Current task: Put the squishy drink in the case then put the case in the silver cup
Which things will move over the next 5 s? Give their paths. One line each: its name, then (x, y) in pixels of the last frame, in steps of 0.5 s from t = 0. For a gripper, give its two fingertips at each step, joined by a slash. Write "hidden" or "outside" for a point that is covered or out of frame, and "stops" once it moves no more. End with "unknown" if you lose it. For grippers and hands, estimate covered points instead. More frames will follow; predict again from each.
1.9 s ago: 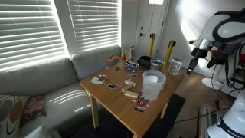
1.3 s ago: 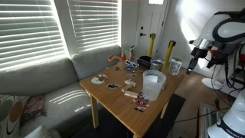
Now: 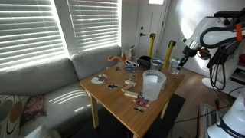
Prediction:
silver squishy drink pouch: (175, 66) (175, 64) (175, 60) (175, 61) (166, 58) (160, 57) (159, 58) (155, 58) (152, 57) (150, 57) (148, 58)
gripper: (178, 69)/(178, 69) (178, 67)/(178, 67) (178, 62)/(178, 62) (180, 63)/(180, 63) (171, 59)/(171, 59) (165, 59)/(165, 59) (165, 60)/(165, 60) (160, 60)/(160, 60) (157, 58)/(157, 58) (154, 58)/(154, 58) (153, 59)/(153, 59)

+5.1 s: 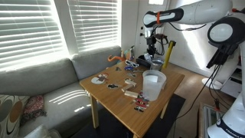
black zippered case: (144, 61) (144, 61) (144, 61) (144, 61) (144, 61) (144, 61) (144, 60) (145, 57) (146, 53) (147, 48) (151, 46)
gripper: (153, 59)/(153, 59) (154, 57)/(152, 58) (154, 55)/(150, 56) (156, 52)/(152, 52) (156, 52)/(152, 52) (154, 56)/(150, 56) (151, 58)/(149, 59) (149, 59)/(149, 59) (148, 58)/(148, 58) (148, 50)/(148, 50) (152, 46)/(152, 47)

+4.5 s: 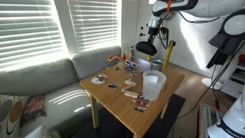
black zippered case: (146, 48) (150, 46) (154, 45) (155, 47) (156, 47) (155, 47) (153, 48) (154, 49) (156, 49) (156, 51) (156, 53)
gripper: (148, 51)/(148, 51) (152, 46)/(152, 47) (153, 47)/(153, 47) (152, 50)/(152, 50) (152, 50)/(152, 51) (150, 50)/(150, 50) (147, 51)/(147, 51) (147, 52)/(148, 52) (150, 51)/(151, 51) (150, 53)/(151, 53) (150, 56)/(151, 56)

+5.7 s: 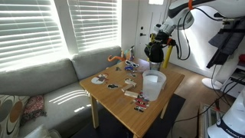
black zippered case: (154, 53) (154, 53) (154, 54) (154, 54) (155, 54) (157, 55) (159, 56) (159, 56) (159, 55) stops
gripper: (149, 55)/(149, 55) (148, 55)/(148, 55) (148, 57)/(149, 57) (149, 57)/(150, 58) (150, 57)/(150, 58) (149, 58)/(153, 60) (148, 57)/(156, 61) (148, 57)/(155, 61) (149, 58)/(153, 60) (150, 57)/(155, 59) (151, 55)/(156, 57)

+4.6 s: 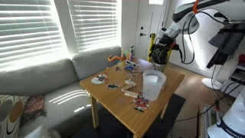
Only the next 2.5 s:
gripper: (150, 57)/(155, 59) (151, 55)/(156, 57) (151, 54)/(157, 56) (152, 49)/(161, 52) (156, 42)/(166, 43) (159, 32)/(168, 30)

